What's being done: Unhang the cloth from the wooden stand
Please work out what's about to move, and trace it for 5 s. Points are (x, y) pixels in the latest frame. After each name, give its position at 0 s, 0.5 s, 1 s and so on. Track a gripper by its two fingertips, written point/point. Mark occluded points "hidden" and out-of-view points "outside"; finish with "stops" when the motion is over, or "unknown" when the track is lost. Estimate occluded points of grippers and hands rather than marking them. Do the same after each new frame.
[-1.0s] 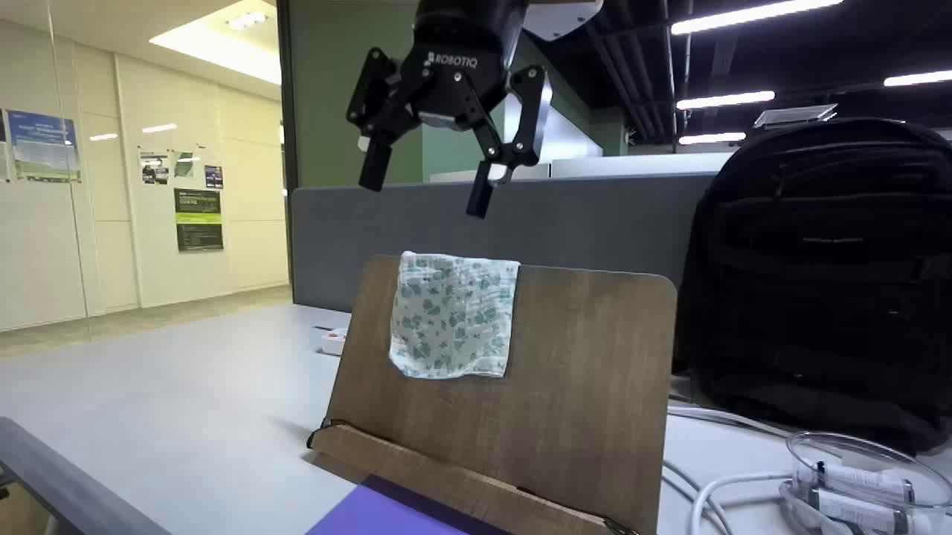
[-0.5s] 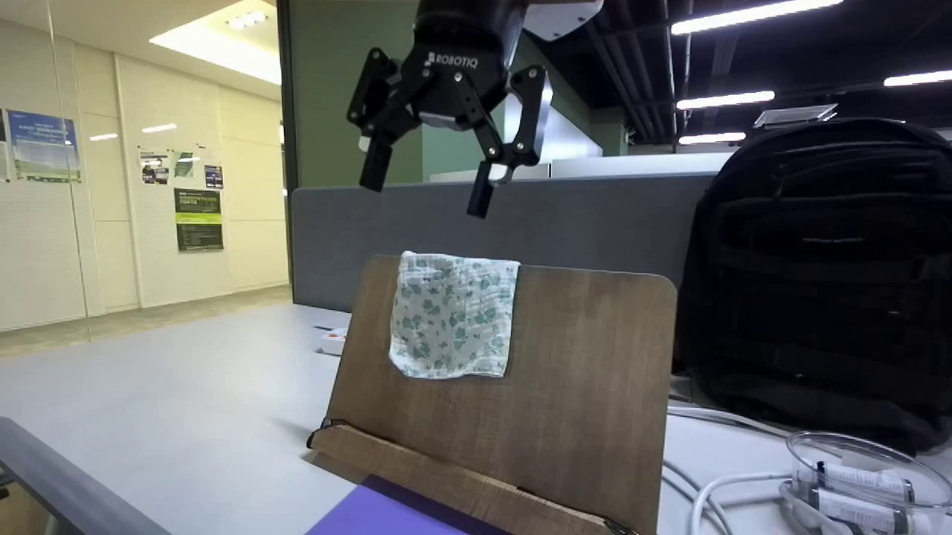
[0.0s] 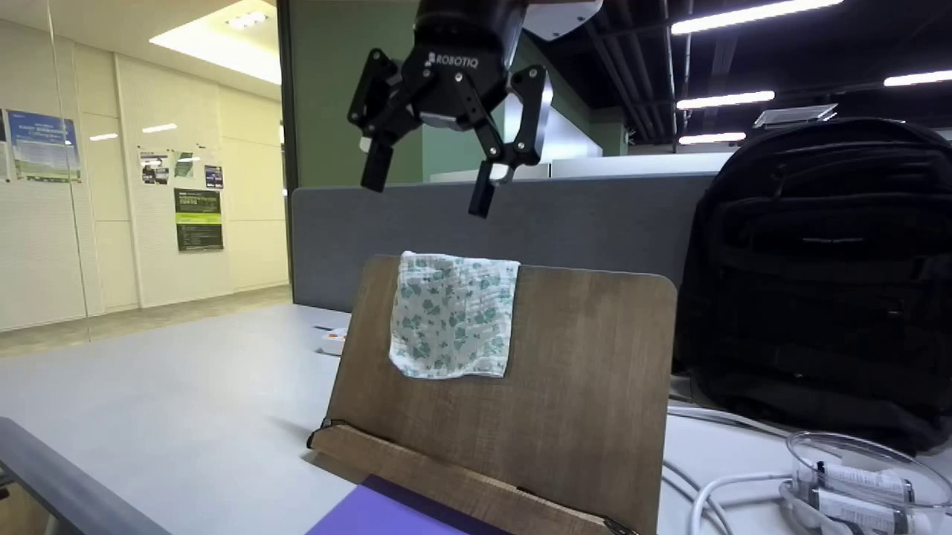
white floral cloth: (452, 315) (452, 315) (452, 315) (452, 315) (449, 315) (444, 315) (397, 293) (337, 291) (297, 348) (282, 393) (280, 400)
gripper: (475, 213)/(377, 190) (539, 223)/(448, 224) (543, 259)/(464, 266) (534, 282)/(459, 286) (507, 298)/(472, 298) (489, 300)/(487, 300) (422, 253)/(420, 253) (348, 216)/(347, 216) (310, 298)/(309, 298) (296, 351)/(295, 352) (289, 366)/(275, 369)

